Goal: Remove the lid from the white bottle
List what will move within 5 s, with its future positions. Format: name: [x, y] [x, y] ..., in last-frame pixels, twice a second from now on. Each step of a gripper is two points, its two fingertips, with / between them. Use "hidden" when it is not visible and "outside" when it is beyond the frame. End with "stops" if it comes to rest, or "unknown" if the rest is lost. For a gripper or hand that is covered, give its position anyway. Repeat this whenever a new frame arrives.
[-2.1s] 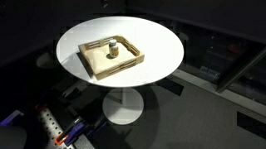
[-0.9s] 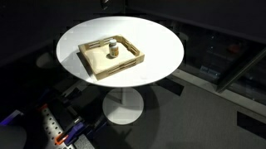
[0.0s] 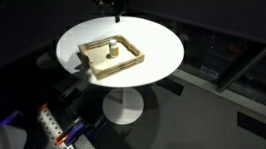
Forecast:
gripper: [117, 23]/[103, 16] [118, 33]/[106, 26] [118, 32]/[106, 26] [120, 37]/[108, 31] [120, 43]/[108, 37] [120, 44]/[110, 39] [120, 44]/[111, 40] stops

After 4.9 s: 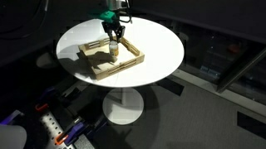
gripper: [118, 43]/[112, 41] [117, 43]/[111, 41] [117, 43]/[112, 41] [118, 40]/[113, 38] [119, 42]/[113, 41] [120, 44]/[114, 42] [119, 43]/[113, 42] [119, 42]/[112, 42] [120, 40]/[113, 40] [120, 40]/[112, 40] [123, 39]/[110, 39]

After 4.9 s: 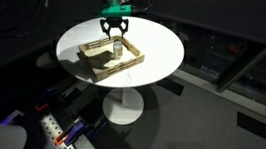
grey bottle lid: [117, 42] [117, 42] [117, 42] [118, 42] [118, 42] [119, 41] [119, 39] [117, 37] [111, 34] [103, 40] [102, 45]
gripper: [122, 39]/[111, 40] [126, 40]/[111, 40] [124, 44]/[113, 44] [122, 45]/[114, 45] [122, 44]/[114, 44] [123, 43]/[115, 43] [123, 41]/[116, 42] [122, 39]/[115, 39] [115, 35]/[108, 35] [106, 41]/[99, 40] [104, 47]/[97, 47]

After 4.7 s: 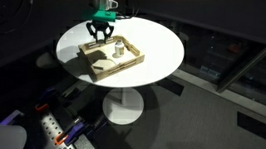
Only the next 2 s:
grey bottle lid: [101, 42] [102, 47] [103, 52] [104, 55] [104, 55]
gripper: [105, 44]/[98, 43] [104, 48]/[97, 48] [110, 47]/[96, 45] [115, 38]/[100, 33] [118, 32]/[104, 26]

